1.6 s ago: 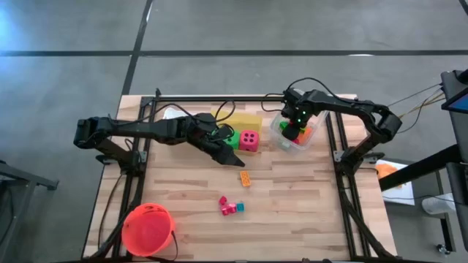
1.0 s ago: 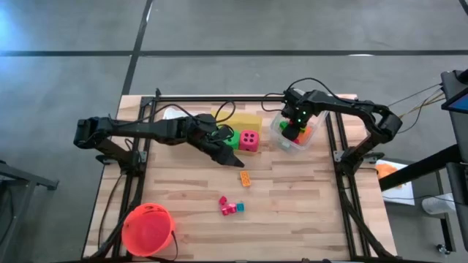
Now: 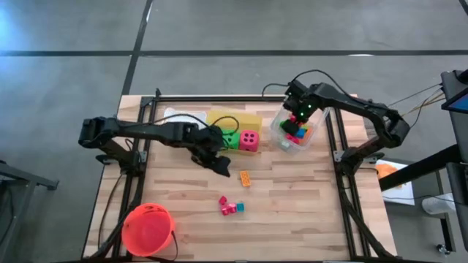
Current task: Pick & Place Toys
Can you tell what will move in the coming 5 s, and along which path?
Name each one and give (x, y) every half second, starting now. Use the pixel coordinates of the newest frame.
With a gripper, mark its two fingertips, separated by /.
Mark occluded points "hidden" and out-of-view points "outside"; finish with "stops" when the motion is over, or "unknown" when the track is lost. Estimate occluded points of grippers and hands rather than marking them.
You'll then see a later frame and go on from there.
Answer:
small pink block: (223, 200) hidden hidden hidden (211, 195) hidden hidden hidden hidden (244, 131) (247, 117)
robot's left gripper: (217, 171)/(228, 176) (213, 185)/(225, 194) (212, 189)/(223, 201) (215, 189)/(226, 200) (211, 188)/(220, 201) (210, 188)/(217, 199) (206, 188)/(210, 198) (207, 189)/(208, 194) (210, 184)/(212, 189) (246, 136)/(246, 138) (251, 117)/(250, 117)
robot's right gripper: (287, 131)/(295, 122) (284, 125)/(293, 116) (283, 134)/(293, 125) (283, 139)/(293, 130) (282, 139)/(292, 129) (282, 139)/(292, 130) (282, 141)/(292, 131) (282, 140)/(291, 131) (278, 142)/(282, 127) (269, 139)/(269, 117) (249, 126)/(253, 104)

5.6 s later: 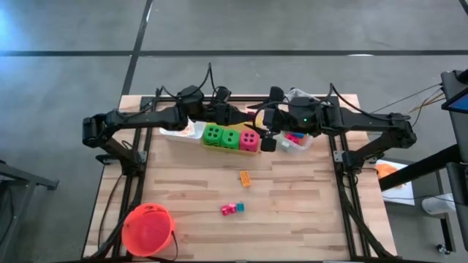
small pink block: (251, 115) (252, 115) (255, 115) (276, 107) hidden hidden hidden hidden hidden (292, 125) (293, 127)
robot's left gripper: (255, 117)/(254, 117) (255, 117)/(254, 117) (256, 118)/(252, 117) (252, 132)/(251, 130) (236, 145)/(242, 150) (237, 149)/(243, 154) (237, 152)/(243, 157) (237, 152)/(243, 157) (237, 152)/(243, 157) (237, 152)/(243, 157) (226, 153)/(235, 159)
robot's right gripper: (245, 124)/(248, 108) (247, 119)/(248, 112) (249, 119)/(251, 111) (271, 110)/(273, 104) (286, 117)/(289, 114) (288, 125)/(291, 122) (288, 129)/(291, 127) (289, 133)/(292, 131) (288, 134)/(292, 131) (286, 135)/(293, 130) (287, 134)/(297, 128)

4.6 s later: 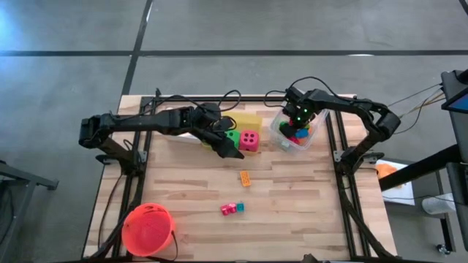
orange block: (245, 178) (245, 178) (245, 178) (245, 178) (245, 178) (245, 178) (246, 179) (247, 179) (249, 178) hidden (274, 121)
robot's left gripper: (237, 152)/(243, 157) (225, 154)/(235, 159) (224, 153)/(232, 161) (209, 158)/(210, 170) (203, 160)/(202, 171) (203, 160)/(202, 171) (202, 160)/(202, 171) (202, 161)/(202, 171) (203, 160)/(203, 170) (211, 160)/(211, 169) (212, 158)/(214, 166)
robot's right gripper: (286, 136)/(294, 130) (288, 133)/(298, 126) (283, 134)/(293, 127) (257, 160)/(270, 150) (243, 174)/(256, 164) (241, 180)/(253, 170) (239, 182)/(252, 172) (246, 180)/(250, 175) (246, 178)/(250, 174) (253, 154)/(256, 149) (283, 122)/(286, 118)

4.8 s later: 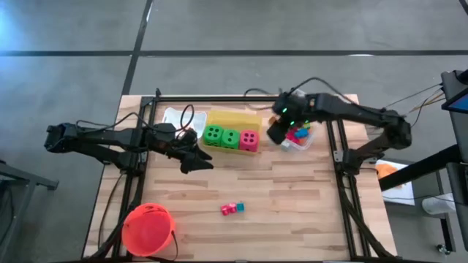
orange block: (274, 121) hidden hidden hidden hidden hidden hidden hidden (290, 131) stops
robot's left gripper: (212, 159)/(213, 167) (212, 158)/(214, 165) (211, 159)/(214, 165) (211, 159)/(214, 164) (211, 158)/(214, 164) (212, 157)/(215, 163) (212, 157)/(215, 163) (212, 157)/(215, 163) (210, 158)/(214, 164) (211, 163)/(216, 167) (211, 174)/(215, 186)
robot's right gripper: (271, 129)/(275, 125) (290, 118)/(294, 115) (290, 126)/(292, 122) (289, 127)/(291, 123) (294, 125)/(297, 121) (298, 131)/(301, 127) (296, 130)/(299, 127) (294, 131)/(301, 124) (293, 133)/(302, 124) (295, 132)/(305, 122) (291, 141)/(299, 130)

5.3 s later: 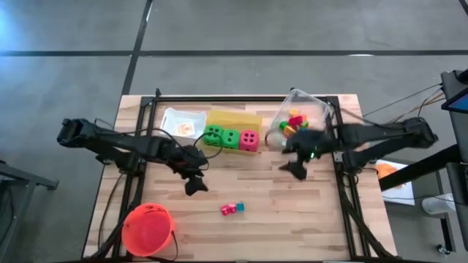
robot's left gripper: (204, 176)/(208, 189) (192, 182)/(196, 195) (185, 183)/(190, 196) (185, 183)/(190, 196) (184, 184)/(189, 197) (184, 185)/(190, 197) (191, 186)/(196, 198) (198, 183)/(204, 193) (201, 176)/(207, 186) (200, 174)/(208, 183) (200, 174)/(209, 182)
robot's right gripper: (280, 167)/(284, 153) (261, 201)/(262, 183) (247, 214)/(244, 196) (242, 218)/(239, 200) (242, 210)/(241, 200) (242, 206)/(242, 200) (246, 193)/(246, 187) (264, 147)/(266, 141) (292, 118)/(296, 115) (292, 127)/(295, 123) (292, 132)/(295, 128)

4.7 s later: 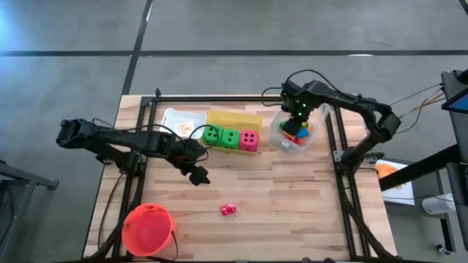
robot's left gripper: (200, 174)/(209, 182) (200, 174)/(209, 182) (200, 174)/(209, 182) (200, 174)/(209, 182) (200, 174)/(209, 182) (200, 174)/(209, 182) (207, 175)/(215, 186) (216, 185)/(218, 201) (221, 194)/(225, 211) (225, 200)/(227, 217) (229, 203)/(231, 220)
robot's right gripper: (293, 128)/(296, 125) (292, 132)/(295, 129) (291, 132)/(294, 128) (290, 131)/(294, 126) (288, 135)/(297, 125) (289, 131)/(298, 121) (289, 125)/(299, 116) (290, 134)/(300, 124) (293, 142)/(301, 130) (293, 149)/(301, 136) (294, 149)/(302, 136)

